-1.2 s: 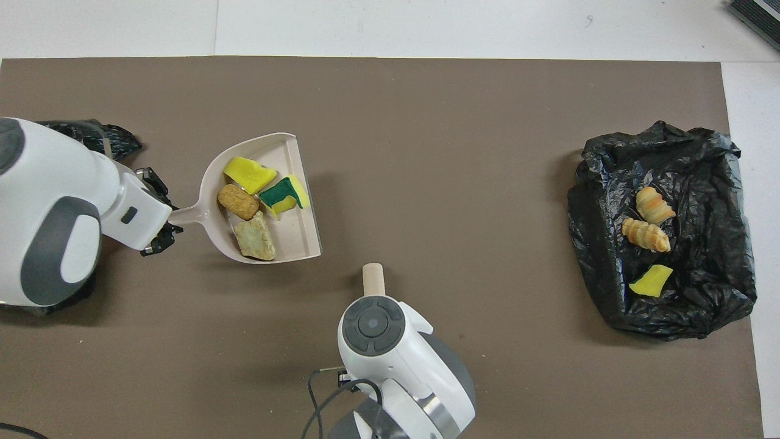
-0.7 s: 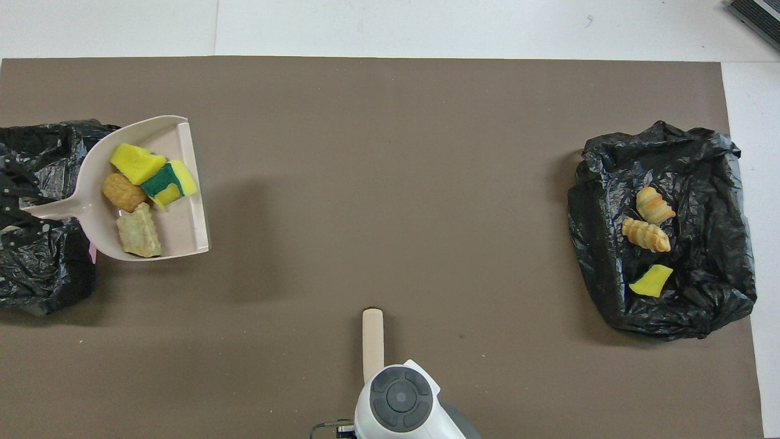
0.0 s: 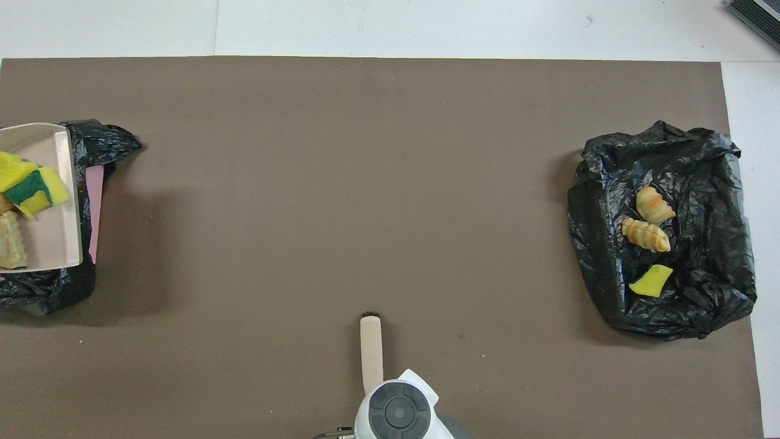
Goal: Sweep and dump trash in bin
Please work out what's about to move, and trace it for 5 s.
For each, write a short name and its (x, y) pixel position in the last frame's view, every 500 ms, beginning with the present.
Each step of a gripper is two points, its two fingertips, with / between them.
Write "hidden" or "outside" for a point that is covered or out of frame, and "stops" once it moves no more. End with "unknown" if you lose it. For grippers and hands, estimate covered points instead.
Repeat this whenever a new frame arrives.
beige dustpan: (10, 199) (3, 200) (5, 220) hidden hidden (10, 189) (34, 179) (123, 169) (250, 183) (318, 187) (354, 193)
yellow sponge piece: (10, 169) hidden (1, 188) (14, 182) (12, 185) hidden hidden (12, 185) hidden (12, 185) (12, 185)
green and yellow sponge: (35, 190) (4, 188) (18, 206) (44, 200) (45, 200) (45, 200) (45, 200) hidden hidden (45, 200) (45, 200)
brown nugget: (0, 202) hidden hidden (12, 213) (5, 218) hidden hidden (5, 218) hidden (5, 218) (5, 218)
bread chunk: (7, 241) hidden (0, 256) (25, 251) (24, 251) (24, 251) (24, 251) (24, 251) hidden (24, 251) (24, 251)
robot's left gripper: outside outside outside outside outside outside outside (128, 231)/(110, 224) (250, 245)/(231, 244) (347, 248)/(331, 248) (385, 250)/(370, 252)
robot's right gripper: (386, 437)/(366, 438) (391, 427)/(358, 427) (435, 353)/(385, 349) (534, 271)/(475, 263) (637, 233)/(567, 219) (643, 222)/(573, 209) (689, 216)/(618, 204) (714, 224)/(642, 214) (728, 224)/(656, 212) (737, 227)/(665, 218) (736, 227)/(664, 218)

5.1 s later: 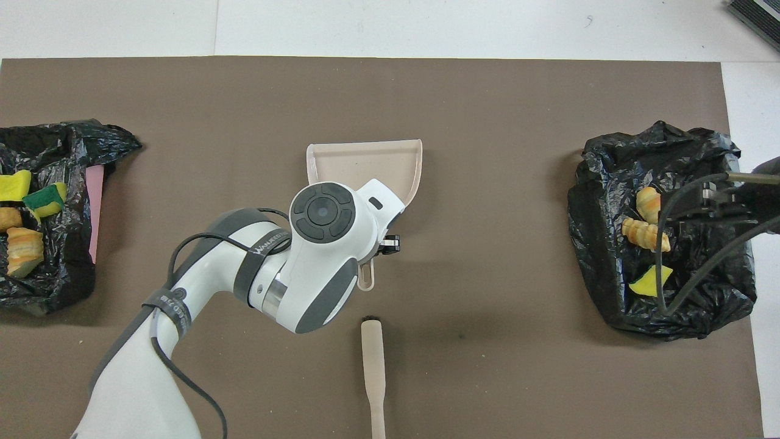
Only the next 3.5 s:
robot's left gripper: (388, 248)/(369, 250) (355, 209)/(311, 222) (288, 183)/(242, 193) (203, 174)/(153, 177) (142, 185)/(86, 186) (108, 208)/(44, 207) (93, 221)/(26, 217) (85, 220)/(16, 216)

